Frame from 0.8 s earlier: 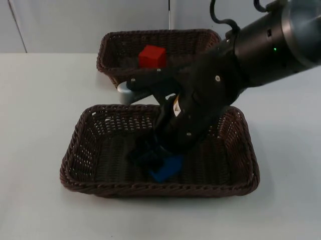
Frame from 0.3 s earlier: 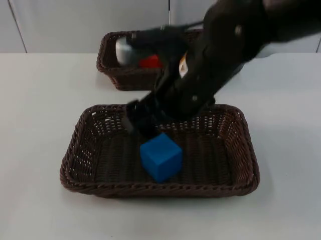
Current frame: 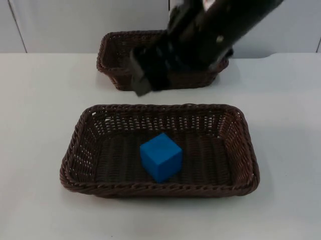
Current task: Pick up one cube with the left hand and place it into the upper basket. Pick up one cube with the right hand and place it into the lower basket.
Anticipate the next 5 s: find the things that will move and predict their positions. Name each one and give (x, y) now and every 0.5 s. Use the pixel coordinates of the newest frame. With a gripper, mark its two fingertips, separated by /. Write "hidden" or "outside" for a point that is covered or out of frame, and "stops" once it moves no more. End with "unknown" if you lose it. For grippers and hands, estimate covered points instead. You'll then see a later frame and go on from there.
robot's right gripper: (145, 82)/(182, 67) outside (215, 13)/outside (303, 20)/outside outside outside outside outside outside outside outside

